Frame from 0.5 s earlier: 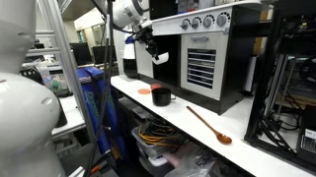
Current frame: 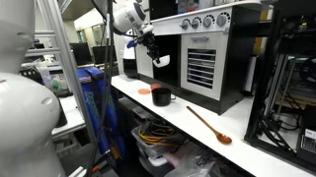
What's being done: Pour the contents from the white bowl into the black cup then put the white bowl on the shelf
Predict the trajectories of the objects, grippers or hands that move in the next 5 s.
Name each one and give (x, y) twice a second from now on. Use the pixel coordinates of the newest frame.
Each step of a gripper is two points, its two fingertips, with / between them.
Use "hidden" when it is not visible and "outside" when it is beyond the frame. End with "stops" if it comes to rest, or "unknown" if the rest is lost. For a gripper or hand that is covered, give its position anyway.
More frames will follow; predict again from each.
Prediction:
white bowl: (161, 61) (163, 63) (164, 65) (165, 69) (166, 71) (167, 73) (167, 73) (167, 73) (168, 76) stops
gripper: (159, 63)/(159, 62) (161, 66)/(161, 65) (162, 68)/(162, 67) (163, 71)/(163, 70) (164, 74)/(164, 74) (165, 76)/(165, 76) (166, 76)/(166, 76) (166, 75)/(166, 75) (166, 79)/(166, 78) stops

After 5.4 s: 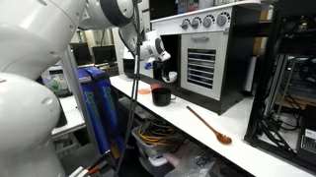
gripper: (168, 80)/(168, 80) (168, 81)/(169, 78) (168, 79)/(170, 72) (167, 75)/(169, 68) (165, 71)/(167, 65) (161, 71)/(162, 66) (157, 71)/(157, 67) (153, 70)/(148, 65) (150, 69)/(140, 66) (159, 67)/(146, 67) (163, 68)/(150, 70)

